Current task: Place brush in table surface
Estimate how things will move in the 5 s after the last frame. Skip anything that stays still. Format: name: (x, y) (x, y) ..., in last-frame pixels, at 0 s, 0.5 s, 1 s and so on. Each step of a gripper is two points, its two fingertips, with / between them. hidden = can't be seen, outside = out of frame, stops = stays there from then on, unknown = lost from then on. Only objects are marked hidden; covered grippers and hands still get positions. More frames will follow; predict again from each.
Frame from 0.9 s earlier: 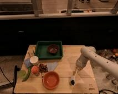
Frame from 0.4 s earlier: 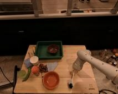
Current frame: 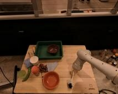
white dish brush with black bristles: (72, 79) (70, 78) (72, 78) (74, 78) stops
robot's right gripper: (76, 76)/(69, 74) (77, 76)/(66, 72) (78, 74)/(66, 71) (79, 73)/(67, 70) stops

